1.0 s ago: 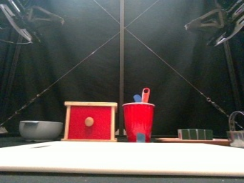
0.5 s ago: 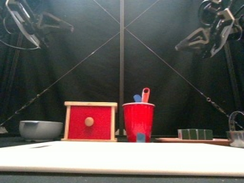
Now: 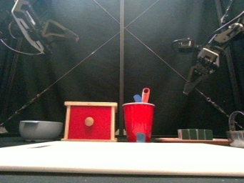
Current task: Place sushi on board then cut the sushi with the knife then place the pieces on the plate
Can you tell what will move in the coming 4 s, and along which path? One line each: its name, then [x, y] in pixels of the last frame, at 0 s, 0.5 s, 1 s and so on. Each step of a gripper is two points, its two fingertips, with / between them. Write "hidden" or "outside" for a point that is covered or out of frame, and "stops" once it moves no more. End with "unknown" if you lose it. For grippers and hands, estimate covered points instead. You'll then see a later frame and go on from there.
green toy sushi roll: [195, 134] [195, 134] [195, 134] [195, 134] [195, 133] [194, 125] [193, 106] [181, 104] [168, 103]
robot's left gripper: [69, 35]/[69, 35] [70, 37]/[70, 37] [72, 38]/[71, 38] [72, 38]/[72, 38] [72, 39]/[72, 39] [71, 40]/[71, 40] [71, 41]/[71, 41] [70, 43]/[70, 43] [69, 44]/[69, 44]
robot's right gripper: [185, 85]/[185, 88] [190, 100]/[189, 101] [195, 114]/[191, 116] [197, 127]/[193, 128] [194, 132]/[192, 133] [188, 115]/[190, 120] [186, 98]/[195, 106] [179, 92]/[195, 101] [154, 93]/[177, 102]

